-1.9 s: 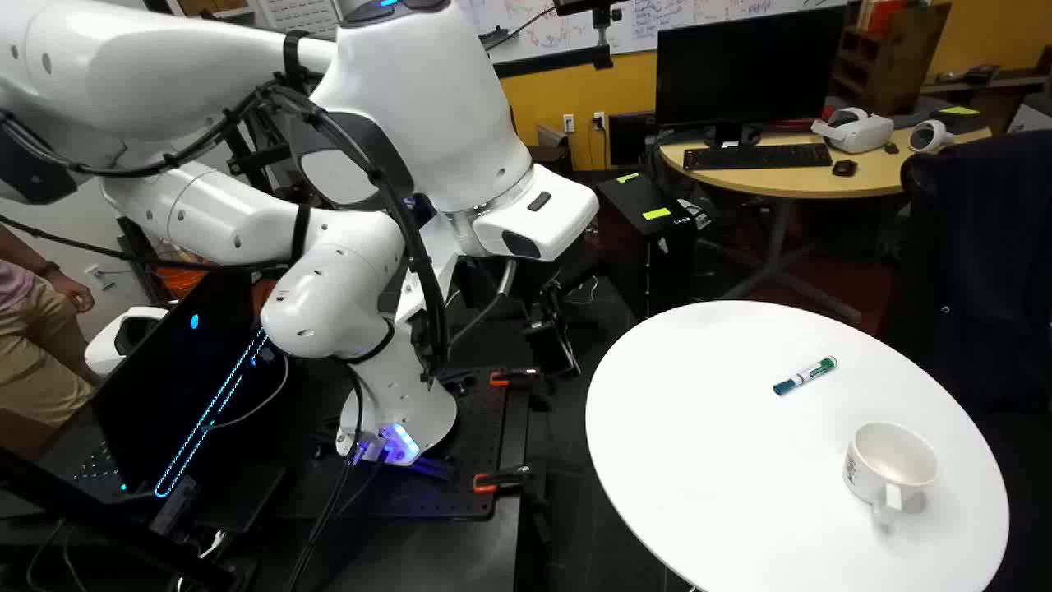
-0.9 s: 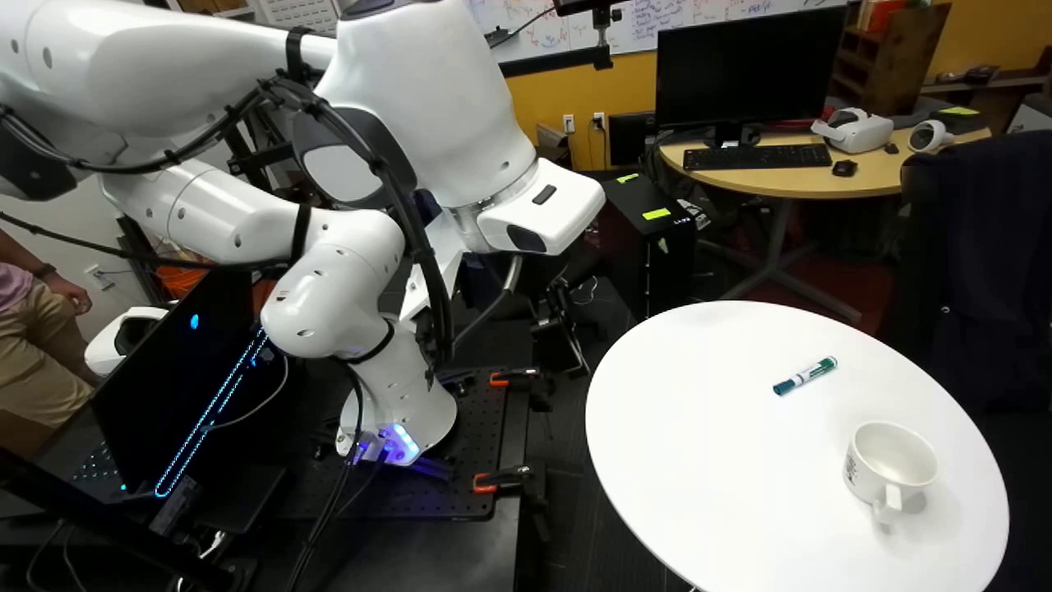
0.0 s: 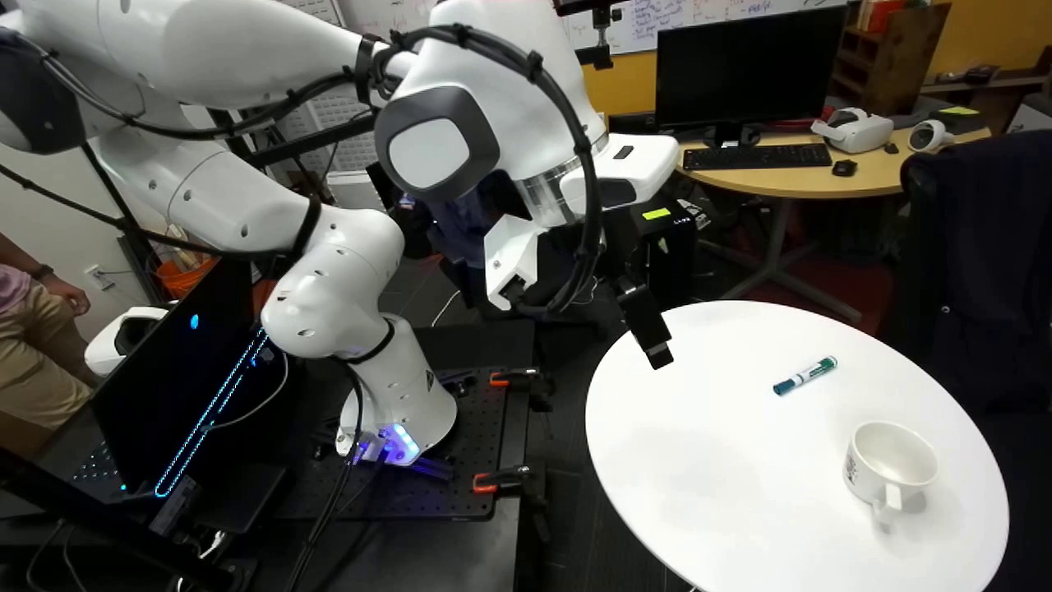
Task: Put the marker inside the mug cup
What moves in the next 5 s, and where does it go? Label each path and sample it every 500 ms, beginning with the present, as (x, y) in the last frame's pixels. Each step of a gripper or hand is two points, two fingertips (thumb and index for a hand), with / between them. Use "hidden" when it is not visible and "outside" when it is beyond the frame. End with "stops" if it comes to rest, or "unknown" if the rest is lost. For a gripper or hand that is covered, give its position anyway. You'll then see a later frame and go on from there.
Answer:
human hand on the left: outside outside (3, 214)/(25, 219) (19, 214)/(48, 223) outside outside outside outside outside outside outside
gripper: (665, 361)/(635, 318) (702, 320)/(659, 292) (730, 307)/(679, 287) (754, 312)/(699, 294) (757, 320)/(702, 303) (767, 329)/(710, 314) (767, 333)/(711, 317) (777, 321)/(720, 308) (784, 312)/(727, 301) (801, 327)/(745, 313) (819, 351)/(763, 332)

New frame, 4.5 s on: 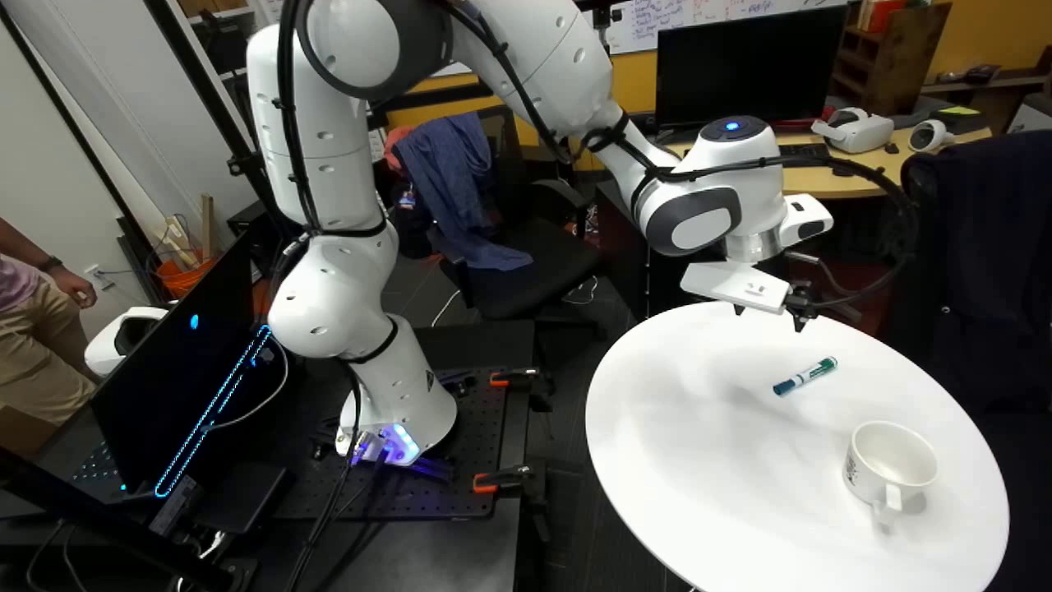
green and white marker: (805, 377) (805, 377) (805, 377) (805, 377) (805, 377) (805, 377) (811, 373) (819, 367) (837, 357) (869, 352) (884, 352)
gripper: (799, 326)/(744, 312) (818, 350)/(762, 332) (825, 363)/(771, 342) (827, 375)/(775, 351) (825, 385)/(773, 359) (819, 389)/(774, 366) (808, 384)/(792, 376) (808, 382)/(798, 377) (841, 361)/(829, 355) (876, 355)/(862, 351) (892, 358)/(876, 355)

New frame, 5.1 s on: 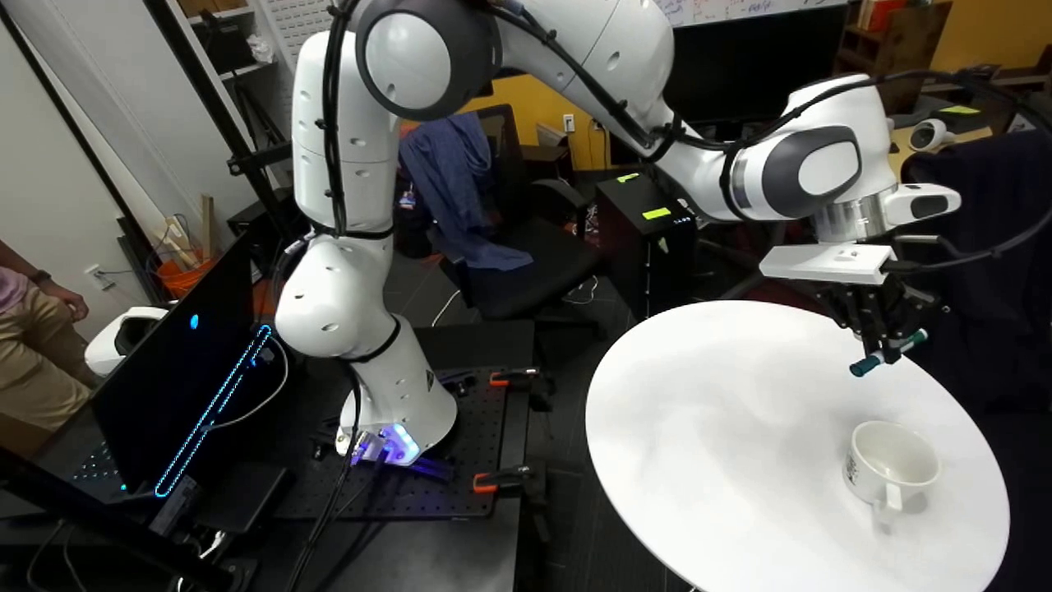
green and white marker: (888, 352) (871, 365) (855, 379) (843, 393) (853, 411) (862, 429) (882, 441) (900, 445) (907, 448) (906, 453) (900, 455)
gripper: (893, 359)/(877, 356) (879, 371)/(863, 368) (849, 384)/(833, 381) (846, 398)/(830, 395) (844, 420)/(827, 416) (859, 439)/(841, 437) (900, 450)/(880, 448) (920, 451)/(900, 451) (924, 458)/(904, 457) (920, 462)/(900, 461) (914, 463)/(895, 462)

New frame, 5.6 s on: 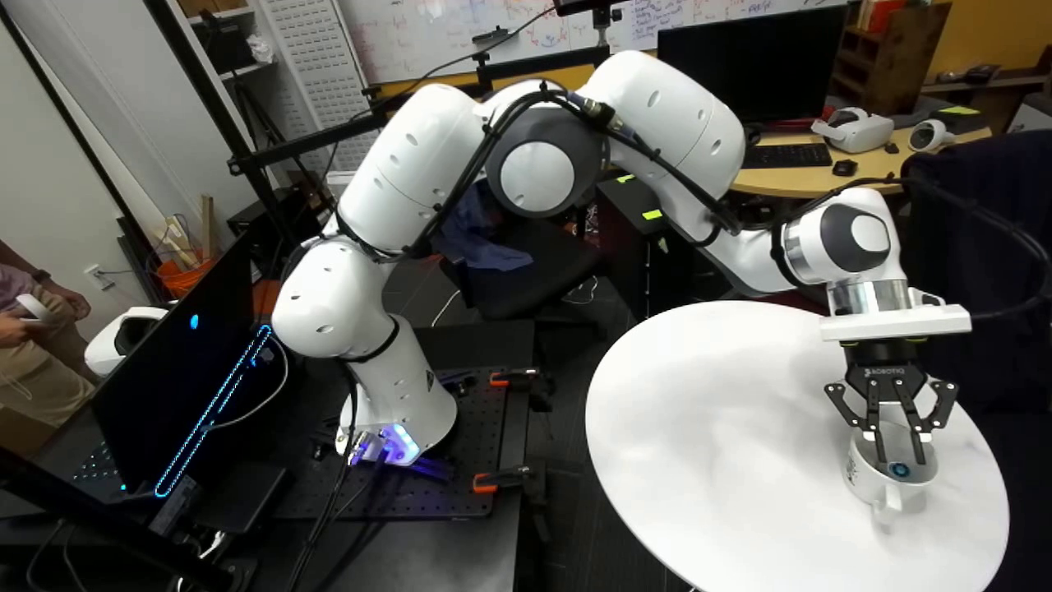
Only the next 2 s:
gripper: (918, 461)/(886, 460) (949, 452)/(868, 449) (981, 437)/(886, 436) (1010, 371)/(906, 375) (991, 309)/(899, 314)

